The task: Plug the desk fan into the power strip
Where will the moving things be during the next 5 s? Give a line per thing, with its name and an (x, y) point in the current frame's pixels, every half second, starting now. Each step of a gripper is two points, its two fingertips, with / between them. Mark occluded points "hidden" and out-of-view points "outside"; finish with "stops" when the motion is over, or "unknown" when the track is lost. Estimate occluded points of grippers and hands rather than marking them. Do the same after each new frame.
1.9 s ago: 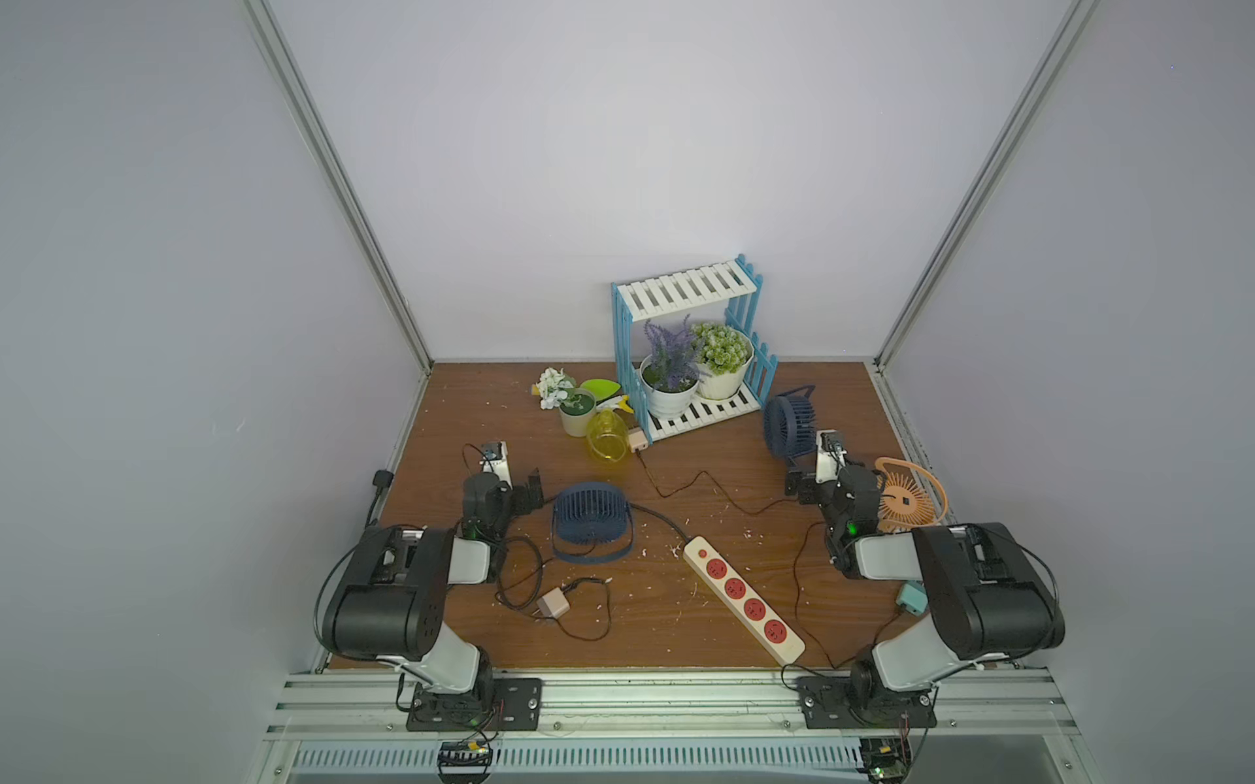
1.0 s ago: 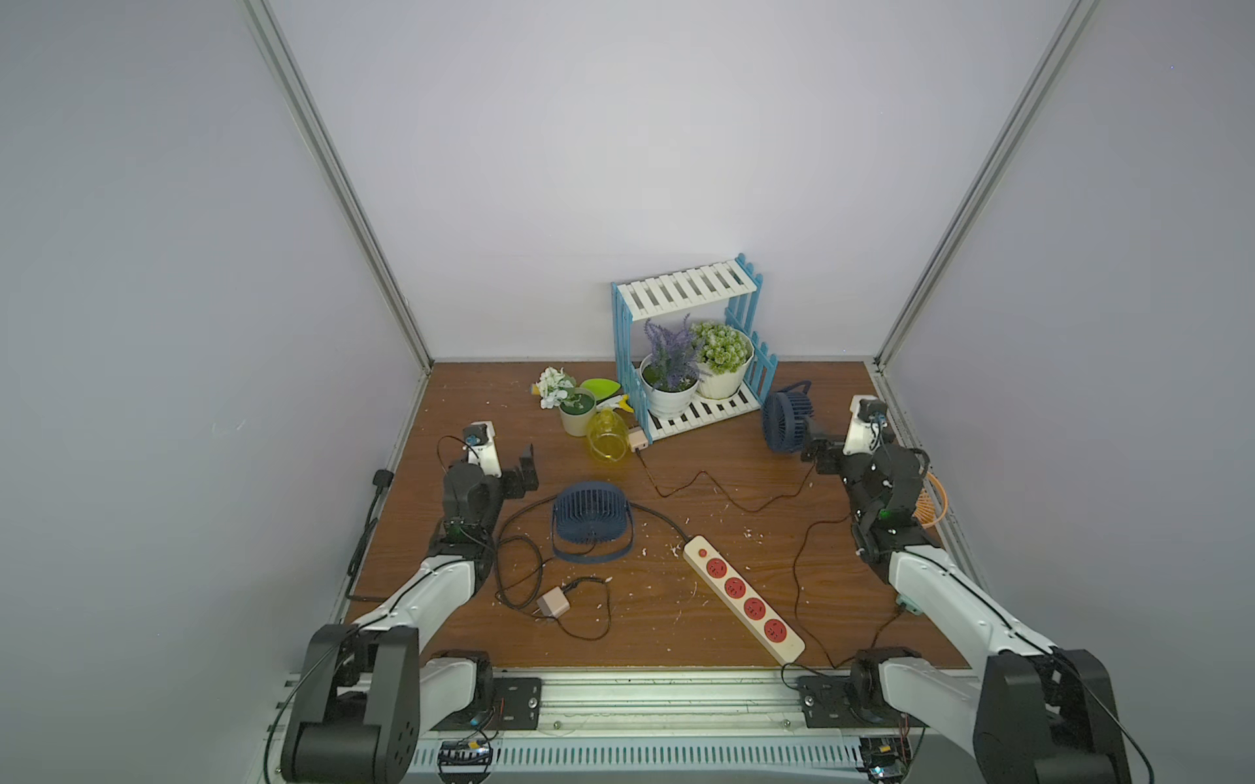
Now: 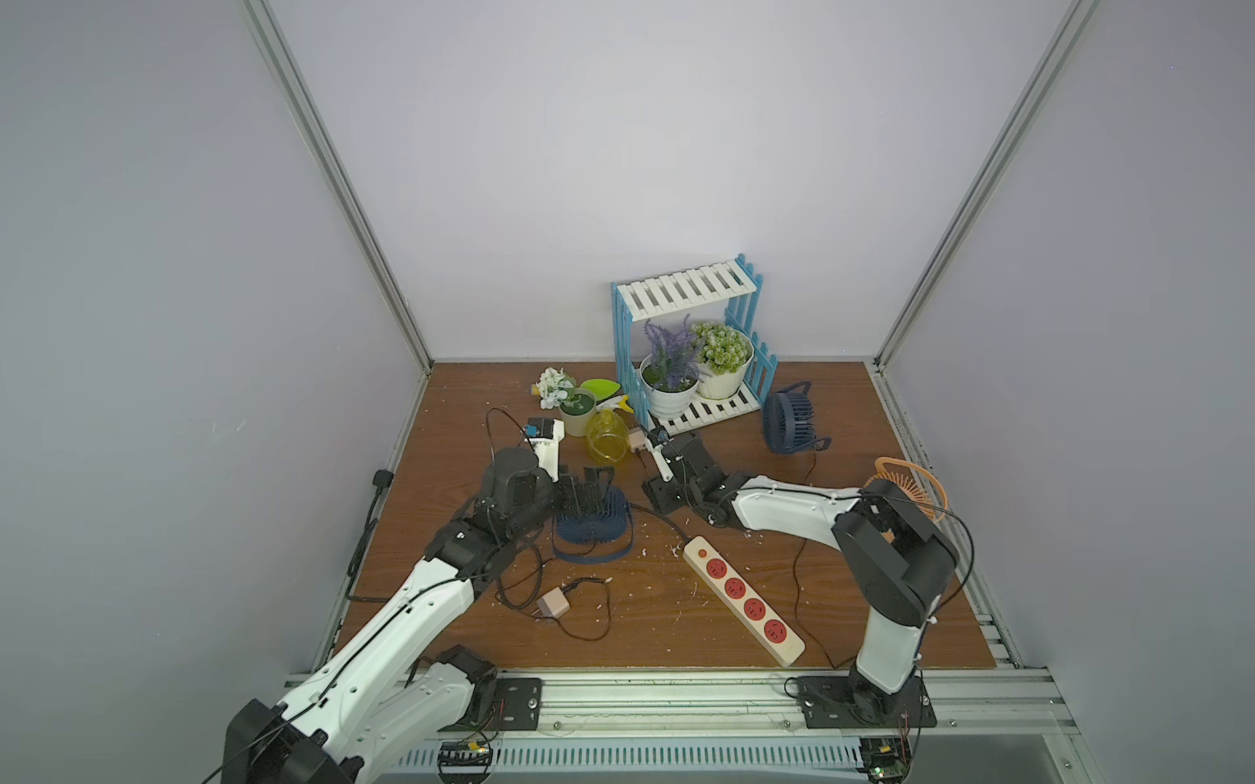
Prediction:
pink plug adapter: (637, 441) (636, 441) (651, 455) (668, 457) (658, 481) (654, 488) (649, 485) (639, 452) (647, 439) (658, 444) (663, 451)
robot's left gripper: (569, 468)/(612, 470) (558, 475)/(602, 475) (550, 485)/(595, 483) (590, 474)/(626, 471) (624, 477)/(654, 472) (642, 486)/(656, 481) (647, 488)/(653, 486) (627, 448)/(633, 446) (644, 438)/(648, 439) (651, 444)/(653, 447) (662, 454)/(664, 458)
robot's right gripper: (645, 485)/(669, 474) (636, 462)/(652, 455) (656, 467)/(656, 467) (688, 468)/(688, 468) (676, 498)/(676, 498) (671, 502)/(671, 502) (672, 510)/(679, 483) (684, 480)/(701, 457) (671, 470)/(666, 461) (673, 448)/(664, 439) (672, 451)/(666, 444)

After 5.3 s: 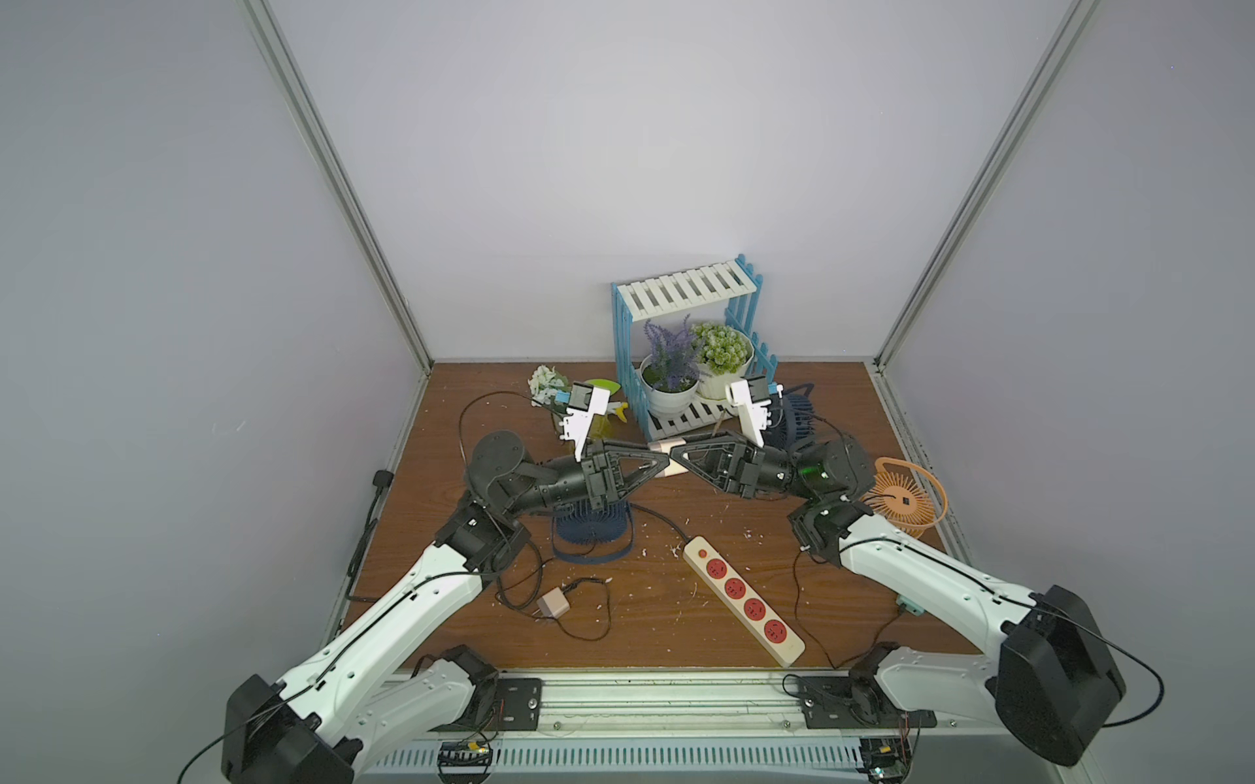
pink plug adapter: (669, 457) (706, 474) (752, 493) (769, 498) (763, 503) (758, 503) (750, 508) (735, 514) (713, 514) stops
white power strip with red sockets: (743, 600) (743, 600) (743, 600) (743, 600) (743, 602) (742, 600) (737, 590) (727, 571) (720, 554) stops
robot's left gripper: (663, 455)/(665, 459) (658, 496)/(683, 498) (685, 542)/(725, 532) (674, 541)/(703, 526) (684, 530)/(708, 518) (682, 532)/(700, 521) (697, 508)/(697, 507) (693, 482)/(694, 482) (675, 469)/(689, 461) (676, 476)/(692, 468) (680, 487)/(694, 480)
robot's right gripper: (671, 452)/(668, 449) (699, 461)/(702, 457) (749, 490)/(757, 488) (765, 498)/(773, 496) (759, 499)/(767, 498) (752, 497)/(760, 497) (750, 501)/(758, 500) (728, 517)/(736, 515) (708, 511)/(716, 509) stops

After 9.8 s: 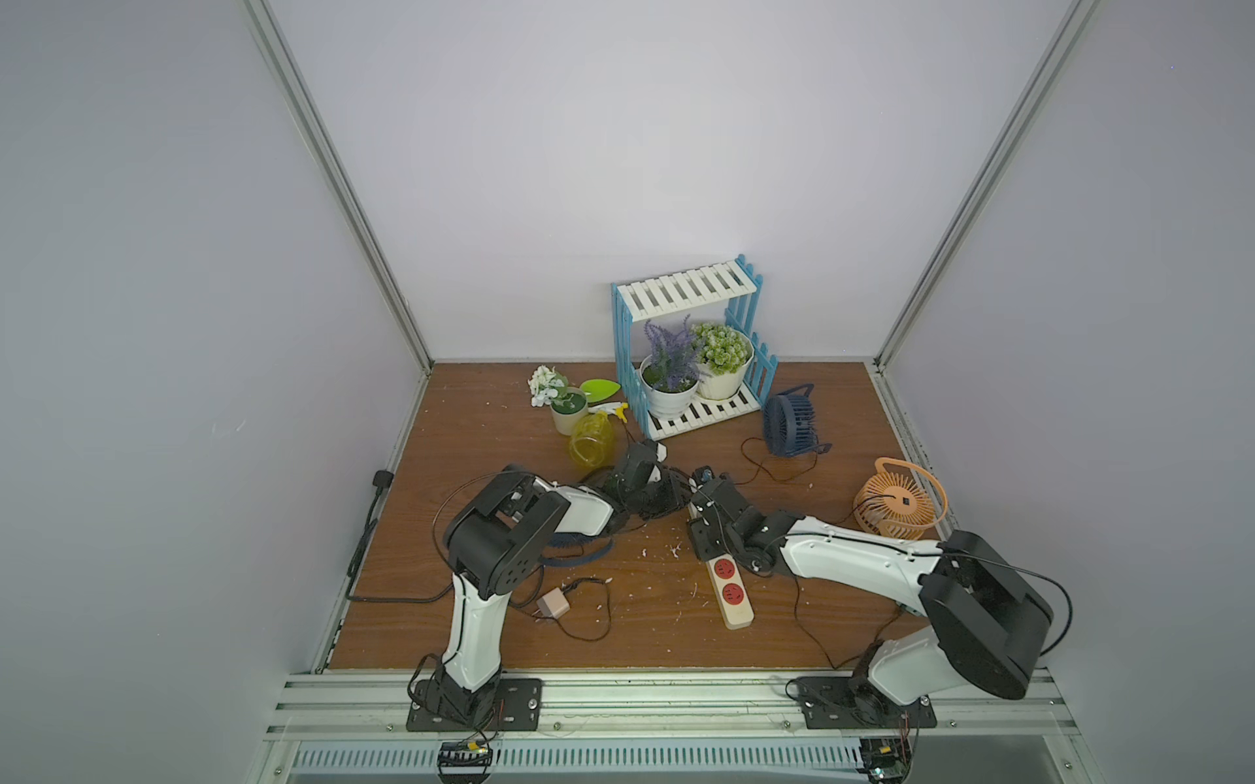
pink plug adapter: (704, 521) (710, 519) (708, 519) (708, 519) (708, 519) (708, 519) (708, 518) (701, 514) (689, 505) (665, 472) (665, 472)
white power strip with red sockets: (720, 561) (720, 561) (720, 561) (718, 561) (716, 561) (718, 561) (718, 559) (713, 554) (705, 543) (682, 510) (682, 510)
robot's left gripper: (690, 498)/(697, 495) (690, 498)/(698, 495) (690, 498)/(698, 495) (690, 499)/(698, 495) (690, 498)/(697, 495) (689, 498)/(698, 494) (683, 459)/(707, 456) (659, 463)/(687, 462) (631, 482)/(661, 481) (582, 523)/(616, 519) (528, 603)/(567, 585)
robot's right gripper: (689, 532)/(712, 525) (706, 528)/(736, 520) (702, 516)/(715, 513) (707, 517)/(708, 517) (703, 520)/(704, 520) (696, 520)/(714, 517) (728, 580)/(759, 570) (707, 602)/(743, 587) (712, 583)/(732, 576) (676, 530)/(702, 521) (692, 506)/(734, 495)

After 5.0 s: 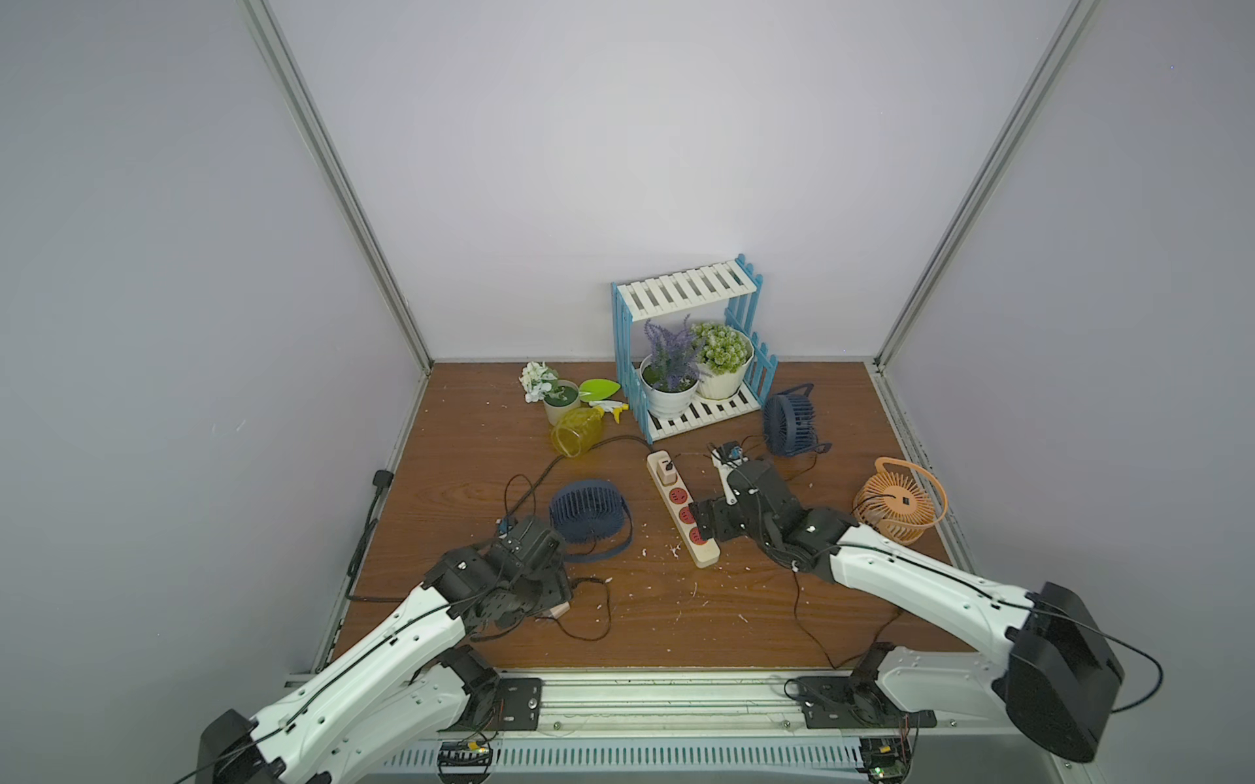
pink plug adapter: (555, 602) (555, 602) (555, 602) hidden hidden hidden (678, 553) (698, 561) (706, 563) (705, 555) (706, 543)
dark blue desk fan: (590, 517) (590, 517) (590, 517) (590, 515) (590, 515) (605, 507) (620, 494) (605, 505) stops
robot's left gripper: (528, 603)/(568, 585) (535, 600)/(569, 584) (535, 620)/(573, 600) (537, 627)/(576, 605) (544, 622)/(574, 606) (604, 591)/(633, 587) (662, 559)/(689, 563) (687, 560)/(713, 569) (694, 563)/(718, 573) (669, 552)/(705, 565) (673, 543)/(702, 552)
robot's right gripper: (692, 506)/(734, 495) (716, 520)/(758, 512) (718, 518)/(761, 511) (717, 520)/(759, 513) (718, 522)/(761, 516) (691, 528)/(710, 532) (711, 556)/(733, 563) (707, 549)/(724, 553) (707, 556)/(718, 557) (708, 544)/(715, 544) (692, 535)/(694, 531)

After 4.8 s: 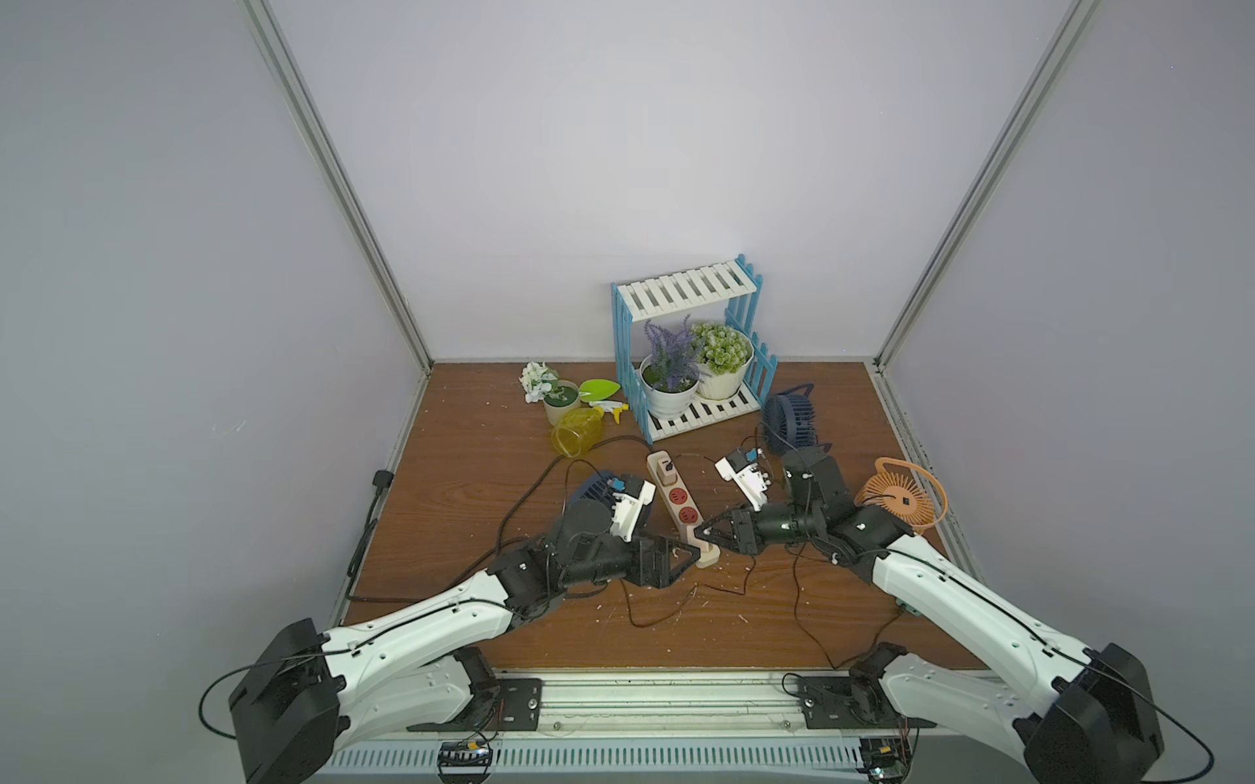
pink plug adapter: (706, 543) (706, 543) (706, 543) (707, 544) (691, 530) (683, 510) (688, 505) (693, 509) (698, 514) (698, 514) (690, 505)
robot's left gripper: (665, 541)/(697, 551) (684, 542)/(703, 548) (693, 550)/(702, 554) (704, 550)/(708, 552) (697, 540)/(701, 541) (677, 511)/(682, 512) (685, 513)/(689, 514) (692, 514)/(695, 516) (695, 517)/(698, 519) (696, 517)/(698, 518) (686, 511)/(690, 513)
robot's right gripper: (697, 533)/(701, 531) (698, 534)/(699, 530) (707, 535)/(706, 532) (709, 540)/(708, 537) (731, 514)/(731, 504) (741, 535)/(736, 528) (711, 514)/(706, 510) (701, 510)/(696, 506) stops

